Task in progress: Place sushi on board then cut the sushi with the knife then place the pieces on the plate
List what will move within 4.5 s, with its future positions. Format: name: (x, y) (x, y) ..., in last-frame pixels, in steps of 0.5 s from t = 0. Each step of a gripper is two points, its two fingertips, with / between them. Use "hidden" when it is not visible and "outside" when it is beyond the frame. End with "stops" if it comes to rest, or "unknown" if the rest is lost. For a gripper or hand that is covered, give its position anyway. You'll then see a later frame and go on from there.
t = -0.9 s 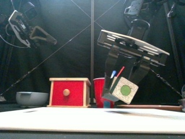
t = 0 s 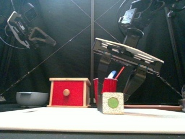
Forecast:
left gripper: (55, 44)/(54, 45) (55, 44)/(54, 45) (55, 44)/(54, 45) (56, 44)/(55, 45) (58, 44)/(56, 45) (58, 45)/(56, 46) (57, 46)/(56, 47) (57, 47)/(55, 49) (56, 48)/(55, 49) (56, 48)/(54, 50)
right gripper: (99, 109)/(119, 106) (101, 80)/(116, 82) (103, 51)/(113, 58) (113, 36)/(119, 44) (121, 43)/(126, 49) (118, 47)/(122, 54) (118, 55)/(122, 62) (117, 63)/(122, 70) (116, 67)/(121, 74) (115, 70)/(120, 77)

